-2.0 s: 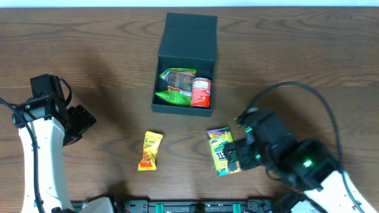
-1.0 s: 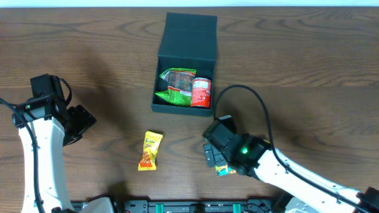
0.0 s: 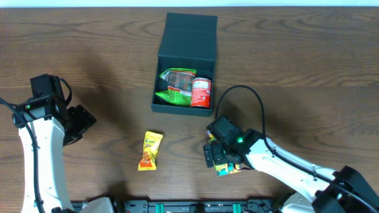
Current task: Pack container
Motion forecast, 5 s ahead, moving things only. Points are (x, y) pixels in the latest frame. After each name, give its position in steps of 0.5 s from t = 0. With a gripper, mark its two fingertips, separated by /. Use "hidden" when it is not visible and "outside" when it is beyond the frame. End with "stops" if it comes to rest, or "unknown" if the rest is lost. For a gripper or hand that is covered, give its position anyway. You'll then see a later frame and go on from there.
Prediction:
green Pretz snack box: (224, 151) (220, 151) (213, 144) (194, 110) (179, 86) (170, 79) (167, 77) (170, 79) (177, 79) (181, 79) (180, 78)
robot's right gripper: (208, 157)/(235, 152) (213, 154)/(229, 152) (205, 147)/(220, 145) (178, 113)/(194, 110) (172, 84)/(185, 84) (157, 72)/(174, 73) (165, 81)/(179, 82) (158, 93)/(167, 94) (171, 76)/(171, 76) (187, 81)/(187, 81) (184, 81)/(200, 81)

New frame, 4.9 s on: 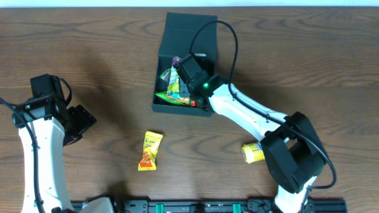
green Pretz snack box: (181, 78) (179, 79) (182, 77) (184, 76) (186, 75) (178, 74) (168, 77) (166, 78) (166, 80) (171, 79) hidden
robot's right gripper: (188, 83)/(197, 83) (175, 79)/(194, 80) (168, 83)/(189, 84) (175, 80)/(187, 82) (180, 78)/(184, 79) (173, 77)/(174, 77) (159, 77)/(167, 77) (162, 79)/(164, 79) (163, 84)/(163, 84) (172, 82)/(172, 82) (161, 80)/(169, 80)

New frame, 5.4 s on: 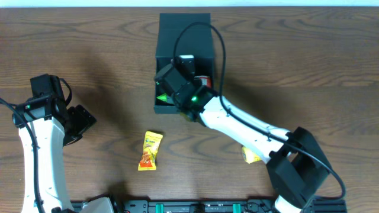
robot's right gripper: (182, 82)/(182, 82) (181, 75)/(181, 75) (174, 86)/(174, 86) (184, 80)/(184, 80) (193, 82)/(193, 82) (194, 84)/(194, 84) (193, 85)/(193, 85) (184, 84)/(184, 84) (181, 84)/(181, 84) (172, 83)/(172, 83) (160, 91)/(160, 91)

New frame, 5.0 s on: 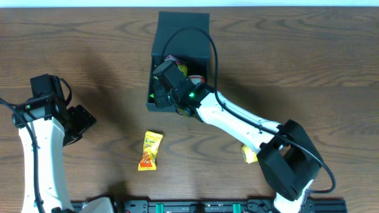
robot's left gripper: (61, 145)/(86, 124) (61, 145)/(86, 124) (54, 144)/(80, 123) stops
robot's right gripper: (160, 91)/(160, 91) (179, 77)/(179, 77) (201, 63)/(201, 63) (173, 73)/(173, 73) (171, 75)/(171, 75) (157, 84)/(157, 84) (154, 84)/(154, 84) (186, 76)/(186, 76) (190, 76)/(190, 76) (188, 75)/(188, 75) (186, 77)/(186, 77)

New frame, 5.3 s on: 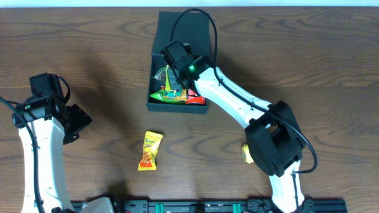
green Pretz snack box: (176, 79) (175, 79) (175, 79) (176, 79) (183, 78) (190, 77) (193, 77) (195, 76) (196, 76) (196, 76) (191, 80)
dark box with open lid: (180, 63) (180, 63) (180, 63) (180, 63) (185, 62) (191, 62) (193, 61) stops
green snack bag: (171, 85) (171, 85) (171, 85) hidden (179, 85) (185, 84) (188, 83) (190, 83) stops
small red can: (196, 90) hidden hidden (196, 90) hidden (212, 85) (213, 85) (215, 84) stops
robot's right gripper: (182, 77)/(182, 77) (165, 83)/(165, 83) (163, 84)/(163, 84) (157, 90)/(157, 90) (170, 82)/(170, 82) (176, 75)/(176, 75) (201, 57)/(201, 57) (207, 58)/(207, 58) (208, 59)/(208, 59) (207, 64)/(207, 64) (197, 67)/(197, 67)

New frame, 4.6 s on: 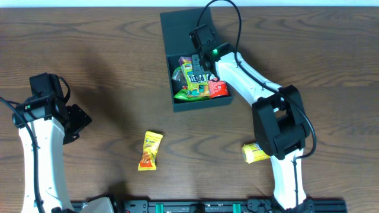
green Pretz snack box: (195, 76) (190, 81) (186, 82) (181, 81) (176, 79) (176, 79) (176, 79) (176, 79) (176, 80) (177, 80) (180, 79)
robot's right gripper: (205, 64)/(205, 64) (196, 68)/(196, 68) (192, 70)/(192, 70) (192, 78)/(192, 78) (185, 84)/(185, 84) (188, 84)/(188, 84) (194, 85)/(194, 85) (189, 74)/(189, 74) (170, 81)/(170, 81) (171, 88)/(171, 88) (178, 87)/(178, 87)

